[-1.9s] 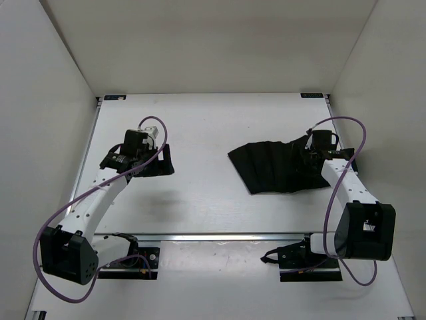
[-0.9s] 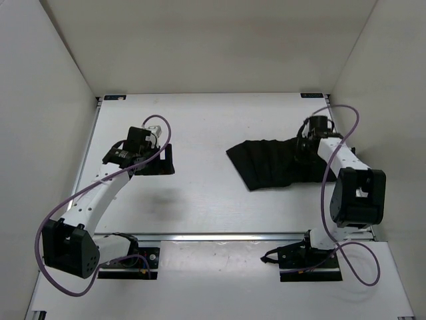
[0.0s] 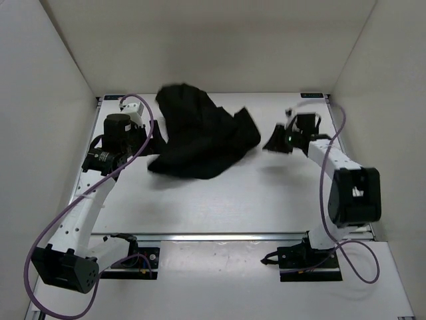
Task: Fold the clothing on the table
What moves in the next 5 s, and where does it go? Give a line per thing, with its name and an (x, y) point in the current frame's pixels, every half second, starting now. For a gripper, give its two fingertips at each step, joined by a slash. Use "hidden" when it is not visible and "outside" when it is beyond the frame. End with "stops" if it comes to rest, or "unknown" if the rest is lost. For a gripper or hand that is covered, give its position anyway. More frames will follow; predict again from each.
black pleated skirt: (201, 136) (194, 151) (194, 151) (194, 151) (194, 151) (192, 151) (191, 151) (191, 151) (191, 151) (214, 113) (222, 129)
robot's left gripper: (142, 144)/(165, 142) (150, 172)/(172, 170) (152, 197)/(172, 191) (151, 192)/(169, 185) (152, 189)/(166, 184) (158, 184)/(158, 184) (163, 175)/(163, 175) (159, 178)/(168, 176) (167, 179)/(167, 179) (167, 120)/(167, 120) (179, 135)/(179, 135)
robot's right gripper: (264, 147)/(268, 148) (249, 145)/(263, 144) (225, 160)/(238, 158) (230, 159)/(243, 157) (232, 160)/(245, 158) (235, 174)/(248, 174) (224, 164)/(236, 165) (229, 162)/(229, 162) (229, 159)/(229, 159) (246, 97)/(246, 97) (265, 133)/(265, 133)

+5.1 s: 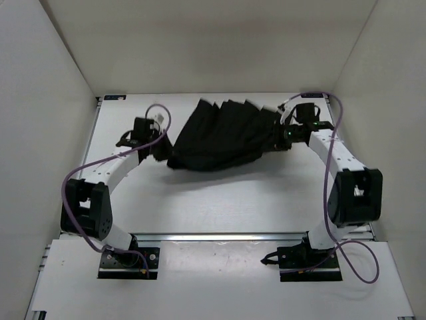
black pleated skirt: (223, 135) (215, 163) (212, 166) (213, 164) (218, 149) (234, 137) (250, 125) (237, 145) (221, 168) (229, 169) (237, 167)
robot's left gripper: (178, 154)/(178, 154) (172, 186)/(172, 186) (168, 188)/(169, 188) (167, 188)/(172, 187) (154, 170)/(174, 165) (152, 160)/(173, 156) (154, 163)/(174, 159) (153, 163)/(173, 158) (160, 171)/(180, 167) (157, 190)/(177, 184) (168, 187)/(183, 181)
robot's right gripper: (262, 148)/(264, 148) (256, 154)/(267, 155) (264, 176)/(277, 180) (269, 187)/(269, 187) (272, 87)/(272, 87) (271, 126)/(271, 126) (224, 96)/(224, 96) (271, 121)/(271, 121) (288, 150)/(288, 150) (294, 137)/(294, 137) (286, 140)/(286, 140)

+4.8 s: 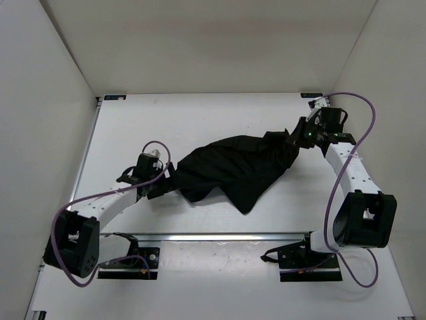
black pleated skirt: (237, 167) (237, 167) (271, 123) (296, 91) (240, 148) (232, 156) (232, 156) (233, 156) (235, 155) (229, 146) (176, 137)
robot's left gripper: (163, 193)/(182, 186) (178, 182)/(178, 182) (153, 83)/(153, 83) (158, 87)/(158, 87) (154, 128)/(171, 122) (171, 160)/(190, 155) (162, 171)/(183, 168) (168, 167)/(179, 164) (175, 158)/(175, 158) (169, 129)/(169, 129) (132, 61)/(132, 61)
robot's right gripper: (287, 140)/(287, 140) (284, 142)/(284, 142) (307, 76)/(307, 76) (262, 63)/(262, 63) (204, 137)/(214, 130) (278, 160)/(292, 163) (279, 167)/(295, 172) (290, 166)/(307, 173) (289, 157)/(303, 163) (301, 132)/(301, 132) (299, 93)/(315, 92)

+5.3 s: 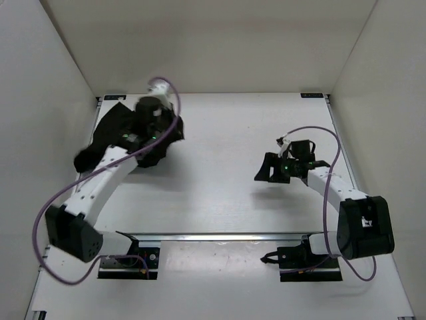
black pleated skirt: (128, 137) (199, 156) (223, 155) (221, 162) (219, 161) (224, 140) (230, 111) (230, 67) (228, 151) (229, 113) (228, 138)
robot's left gripper: (181, 122)/(181, 122) (205, 87)/(205, 87) (160, 150)/(160, 150) (161, 162)/(161, 162) (161, 164)/(161, 164) (147, 81)/(147, 81) (133, 114)/(133, 114) (131, 60)/(131, 60) (144, 146)/(144, 146) (125, 90)/(125, 90) (124, 104)/(124, 104)
robot's right gripper: (257, 177)/(268, 178) (271, 161)/(282, 164) (268, 163)/(281, 166) (272, 165)/(286, 171) (274, 161)/(274, 161) (296, 62)/(296, 62) (308, 108)/(308, 108) (323, 54)/(323, 54) (296, 137)/(296, 137) (324, 84)/(324, 84) (312, 102)/(312, 102)

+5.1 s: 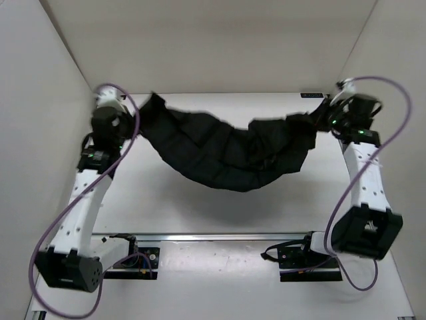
black pleated skirt: (228, 146) (216, 92) (232, 134) (233, 98) (230, 161) (220, 120) (223, 140) (227, 135) (226, 130) (220, 153) (216, 169)
robot's left gripper: (136, 121)/(136, 121) (113, 63)/(113, 63) (149, 114)/(149, 114) (135, 61)/(135, 61) (150, 123)/(150, 123) (137, 84)/(137, 84) (154, 128)/(154, 128) (149, 113)/(149, 113) (127, 71)/(127, 71) (153, 146)/(157, 145) (155, 156)/(175, 151)
robot's right gripper: (303, 118)/(303, 118) (311, 70)/(311, 70) (297, 132)/(297, 132) (321, 68)/(321, 68) (290, 143)/(290, 143) (302, 87)/(302, 87) (286, 140)/(286, 140) (289, 110)/(289, 110) (310, 78)/(310, 78) (270, 142)/(282, 143) (264, 162)/(278, 162)

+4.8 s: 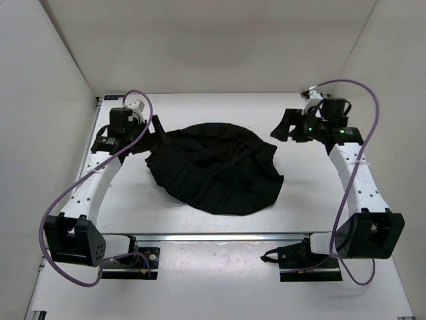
black pleated skirt: (216, 169) (216, 169) (216, 169) (215, 165) (213, 162) (212, 161) (211, 162) (210, 164) (210, 163) (203, 163) (195, 169)
robot's left gripper: (150, 146)/(170, 140) (165, 159)/(186, 158) (167, 160)/(175, 160) (169, 113)/(169, 113) (145, 126)/(148, 126) (141, 151)/(164, 147) (156, 141)/(175, 136) (167, 135)/(184, 129) (178, 136)/(178, 136) (180, 124)/(180, 124) (183, 122)/(183, 122)
robot's right gripper: (272, 135)/(287, 134) (259, 168)/(274, 166) (270, 164)/(270, 164) (276, 93)/(276, 93) (292, 132)/(295, 131) (278, 152)/(293, 153) (265, 123)/(278, 124) (255, 132)/(266, 134) (254, 124)/(265, 127) (242, 152)/(242, 152) (237, 195)/(240, 193)

